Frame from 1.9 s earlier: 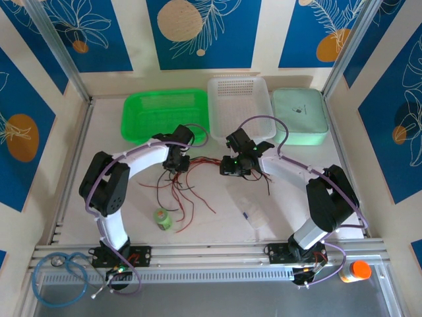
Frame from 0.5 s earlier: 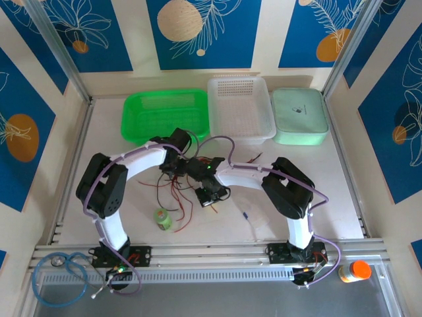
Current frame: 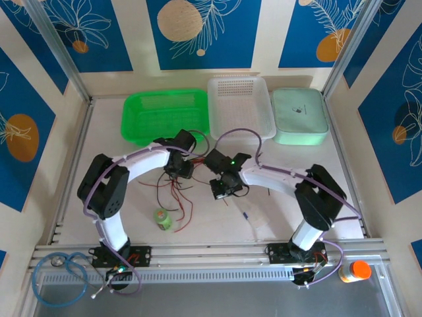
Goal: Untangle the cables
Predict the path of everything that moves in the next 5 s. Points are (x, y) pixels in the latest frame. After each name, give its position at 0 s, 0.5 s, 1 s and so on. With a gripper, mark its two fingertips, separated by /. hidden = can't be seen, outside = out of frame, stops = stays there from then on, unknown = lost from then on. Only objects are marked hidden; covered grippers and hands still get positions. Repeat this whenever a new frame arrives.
red cable: (216, 174) (226, 168) (236, 151) (266, 136) (303, 117) (319, 89) (290, 71) (255, 80) (245, 101) (241, 110) (238, 116)
robot's left gripper: (177, 172)/(187, 174) (177, 170)/(179, 171) (178, 171)/(179, 171) (178, 171)/(179, 171) (178, 171)/(179, 171) (179, 171)/(179, 171) (179, 151)/(190, 154) (176, 142)/(190, 146) (172, 147)/(185, 150) (169, 152)/(183, 154) (172, 165)/(180, 167)
robot's right gripper: (222, 193)/(222, 193) (238, 181)/(238, 181) (279, 157)/(280, 157) (319, 122)/(319, 122) (342, 101)/(342, 102) (345, 73)/(346, 74) (324, 49)/(325, 49) (267, 54)/(267, 54) (258, 77)/(258, 77) (241, 120)/(244, 120) (238, 115)/(252, 116)

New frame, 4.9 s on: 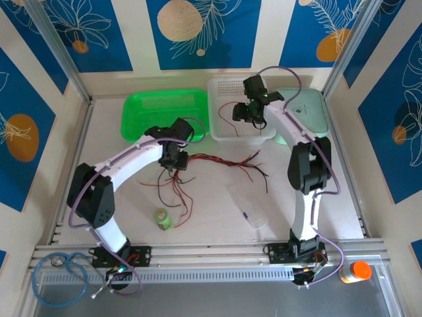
black cable: (208, 164) (208, 164) (208, 164) (202, 158) (200, 154) (198, 151) (200, 153) (202, 155) stops
black cable: (216, 165) (216, 165) (216, 165) (216, 165) (213, 165) (210, 165) (213, 170) (215, 174) (218, 178) stops
bundle of red and black cables: (199, 176) (199, 176) (199, 176) (199, 176) (198, 175) (196, 174) (199, 177) (202, 181) (204, 184) stops
robot's left gripper: (171, 164)/(181, 166) (165, 175)/(171, 175) (169, 173)/(169, 173) (175, 152)/(175, 152) (181, 130)/(181, 130) (181, 125)/(182, 125) (176, 118)/(177, 118) (162, 117)/(162, 118) (153, 107)/(153, 107) (161, 148)/(170, 149) (165, 168)/(176, 169)
robot's right gripper: (238, 117)/(252, 118) (226, 145)/(238, 143) (221, 162)/(231, 161) (223, 160)/(233, 160) (211, 154)/(221, 150) (200, 151)/(207, 142) (199, 146)/(199, 145) (207, 153)/(207, 153) (224, 165)/(225, 164) stops

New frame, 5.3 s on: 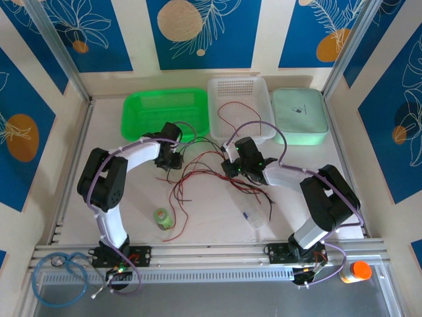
black cable: (203, 157) (203, 157) (200, 150) (196, 143) (194, 138) (193, 136) (193, 129) (187, 128) (187, 127) (185, 126) (184, 124)
red cable: (211, 171) (211, 171) (210, 170) (208, 169) (207, 168) (205, 164) (203, 158) stops
robot's left gripper: (167, 165)/(177, 166) (176, 159)/(176, 159) (172, 141)/(172, 141) (175, 127)/(175, 127) (175, 116)/(175, 116) (176, 117)/(177, 117) (173, 119)/(173, 119) (171, 110)/(172, 110) (172, 106)/(172, 106) (174, 108)/(174, 108) (169, 106)/(169, 106)
robot's right gripper: (225, 164)/(226, 164) (224, 166)/(225, 165) (222, 167)/(231, 162) (214, 155)/(222, 151) (204, 149)/(212, 146) (201, 138)/(202, 138) (207, 121)/(207, 121) (210, 142)/(220, 139) (194, 145)/(205, 153) (184, 139)/(194, 149) (187, 134)/(196, 142)

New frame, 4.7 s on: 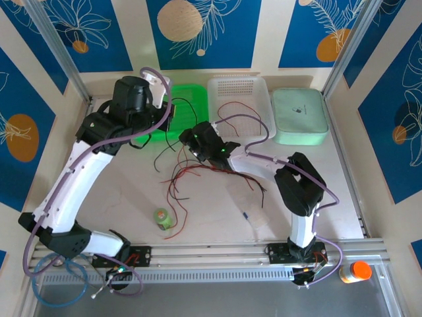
black cable: (185, 125) (183, 123) (176, 109) (166, 96) (164, 76) (167, 78) (167, 99) (164, 116) stops
red cable: (201, 157) (204, 158) (216, 172) (223, 179) (225, 178) (231, 171) (235, 171) (235, 170) (235, 170) (235, 170) (232, 164)
robot's left gripper: (172, 107)/(172, 107) (167, 106)/(167, 106) (151, 81)/(151, 81) (136, 56)/(136, 56) (131, 25)/(132, 25) (141, 29)/(141, 29) (161, 72)/(161, 72) (165, 101)/(165, 101) (157, 111)/(171, 112) (154, 80)/(174, 81) (147, 100)/(167, 100)
robot's right gripper: (184, 137)/(194, 146) (193, 136)/(195, 138) (212, 154)/(212, 154) (228, 172)/(229, 173) (217, 171)/(228, 177) (216, 169)/(229, 175) (225, 172)/(238, 179) (236, 171)/(249, 177) (249, 170)/(262, 175) (253, 172)/(259, 174) (252, 164)/(252, 164)

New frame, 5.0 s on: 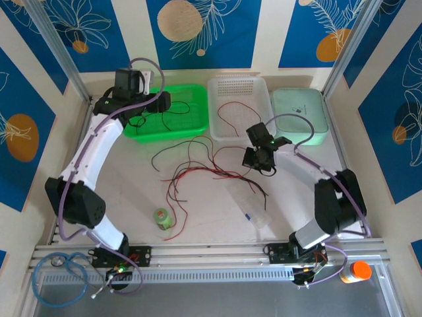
red cable: (232, 164) (231, 133) (234, 112) (243, 92) (242, 100) (241, 112) (242, 116) stops
black cable: (215, 174) (215, 174) (215, 174) (215, 174) (215, 174) (215, 174) (215, 174) (215, 174) (213, 169) (210, 159) (208, 153)
bundle of red and black cables: (200, 179) (200, 179) (200, 179) (200, 179) (200, 179) (200, 179) (200, 179) (200, 179) (198, 176) (193, 172) (192, 171)
robot's left gripper: (147, 100)/(167, 99) (173, 119)/(189, 121) (193, 127)/(206, 131) (185, 128)/(199, 132) (179, 137)/(194, 141) (174, 144)/(190, 148) (173, 160)/(190, 162) (174, 172)/(186, 174) (180, 164)/(180, 164) (187, 140)/(188, 140) (190, 134)/(190, 134)
robot's right gripper: (252, 164)/(253, 164) (249, 126)/(250, 126) (259, 102)/(259, 102) (266, 80)/(266, 80) (253, 93)/(253, 93) (249, 107)/(257, 108) (242, 112)/(252, 111) (249, 130)/(260, 129) (255, 148)/(266, 149) (220, 166)/(228, 161) (205, 154)/(214, 152)

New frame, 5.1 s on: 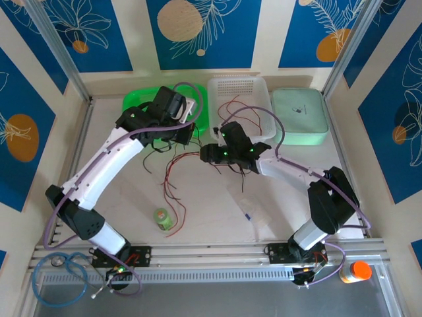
black cable: (207, 152) (205, 149) (203, 147) (202, 137) (189, 114) (179, 90) (167, 92) (170, 104) (177, 118) stops
bundle of red and black cables: (192, 170) (192, 171) (192, 172) (195, 173) (202, 178) (208, 181) stops
robot's left gripper: (190, 133)/(190, 133) (192, 132)/(192, 132) (188, 129)/(189, 129) (184, 121)/(184, 121) (162, 89)/(163, 89) (151, 60)/(151, 60) (151, 65)/(151, 65) (163, 97)/(163, 97) (156, 123)/(171, 122) (151, 104)/(170, 103) (173, 149)/(187, 149)
robot's right gripper: (203, 154)/(214, 154) (196, 156)/(208, 167) (190, 152)/(201, 163) (206, 153)/(206, 154) (228, 171)/(229, 171) (225, 172)/(235, 182) (228, 163)/(243, 176) (247, 163)/(263, 173) (243, 155)/(261, 163) (230, 155)/(247, 159) (207, 178)/(221, 176)

